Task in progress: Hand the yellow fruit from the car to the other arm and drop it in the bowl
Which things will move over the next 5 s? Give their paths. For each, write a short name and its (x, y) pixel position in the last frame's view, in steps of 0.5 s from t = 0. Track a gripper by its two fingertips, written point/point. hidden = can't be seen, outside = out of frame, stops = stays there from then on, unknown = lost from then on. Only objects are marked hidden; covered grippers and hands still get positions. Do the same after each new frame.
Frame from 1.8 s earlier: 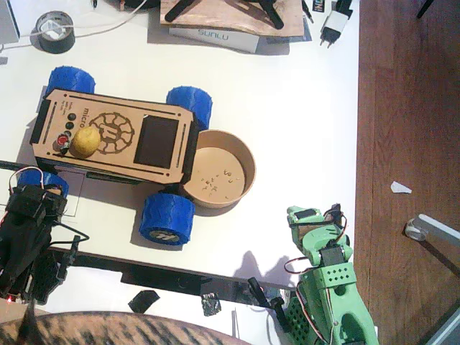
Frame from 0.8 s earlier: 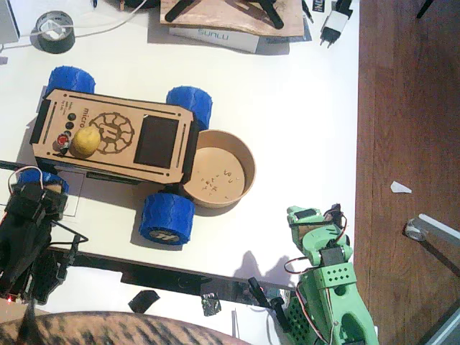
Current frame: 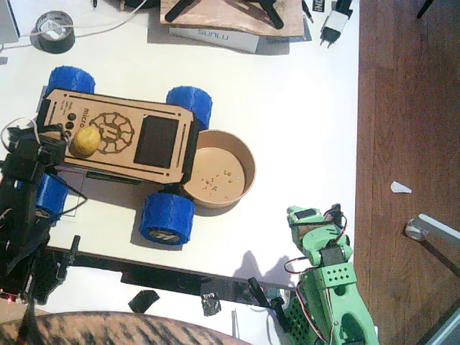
yellow fruit: (86, 141) (86, 141) (86, 141) (86, 141) (86, 141) (86, 141) (87, 137) (86, 138) (86, 138) (86, 138) (79, 134)
left gripper: (60, 146)/(57, 128) (54, 144)/(49, 119) (63, 142)/(60, 107) (75, 146)/(75, 108) (80, 149)/(80, 113) (82, 151)/(81, 116) (83, 148)/(85, 111) (86, 149)/(89, 114) (86, 149)/(88, 126) (86, 149)/(88, 126) (79, 146)/(81, 122)

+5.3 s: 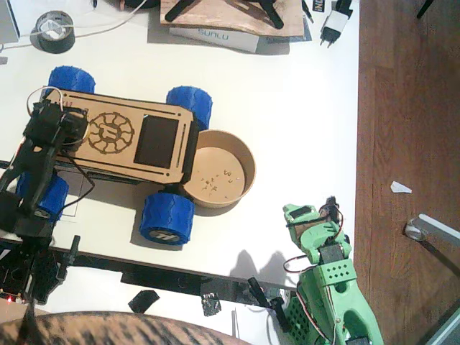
yellow fruit: (75, 132) (113, 144) (144, 173) (154, 199) (164, 224) (170, 239) stops
left gripper: (75, 144)/(77, 119) (110, 157)/(119, 132) (142, 189)/(148, 158) (153, 213)/(158, 184) (165, 237)/(169, 209) (172, 251)/(175, 224) stops
right gripper: (285, 208)/(288, 216) (277, 201)/(282, 213) (257, 204)/(267, 219) (230, 218)/(243, 219) (203, 232)/(219, 219) (183, 240)/(202, 219) (175, 237)/(194, 220) (166, 234)/(187, 222) (162, 239)/(181, 229) (157, 243)/(176, 236) (157, 241)/(175, 233)

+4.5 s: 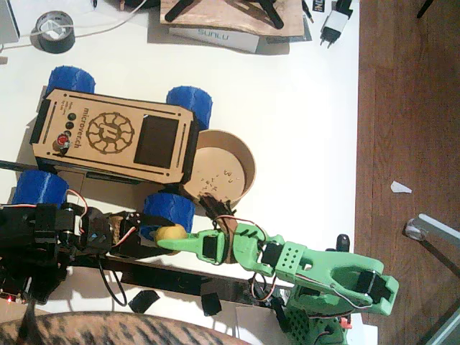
yellow fruit: (170, 239) (171, 238) (171, 237) (171, 236) (171, 237) (177, 229) (200, 199) (214, 164) (217, 148) (221, 142) (227, 149)
left gripper: (172, 251)/(175, 224) (172, 251)/(175, 223) (172, 250)/(175, 222) (172, 250)/(175, 222) (171, 250)/(166, 201) (157, 245)/(147, 185) (127, 221)/(117, 180) (89, 197)/(83, 179) (69, 194)/(66, 186) (62, 201)/(59, 196) (60, 202)/(57, 198)
right gripper: (157, 243)/(176, 236) (157, 241)/(175, 233) (157, 239)/(173, 229) (157, 238)/(172, 228) (157, 239)/(173, 229) (163, 229)/(179, 222) (186, 196)/(200, 197) (203, 155)/(215, 165) (211, 135)/(219, 151) (220, 129)/(223, 147) (228, 136)/(230, 155)

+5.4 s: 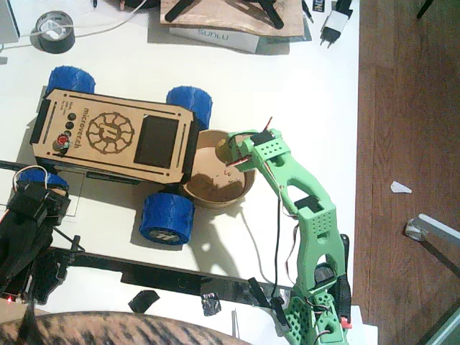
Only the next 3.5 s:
yellow fruit: (227, 149) (207, 160) (207, 168) (211, 175) stops
right gripper: (228, 136)/(230, 155) (227, 127)/(232, 155) (248, 137)/(252, 162) (273, 153)/(277, 171) (296, 169)/(297, 183) (302, 195)/(303, 207) (303, 209)/(304, 219) (301, 212)/(302, 221)

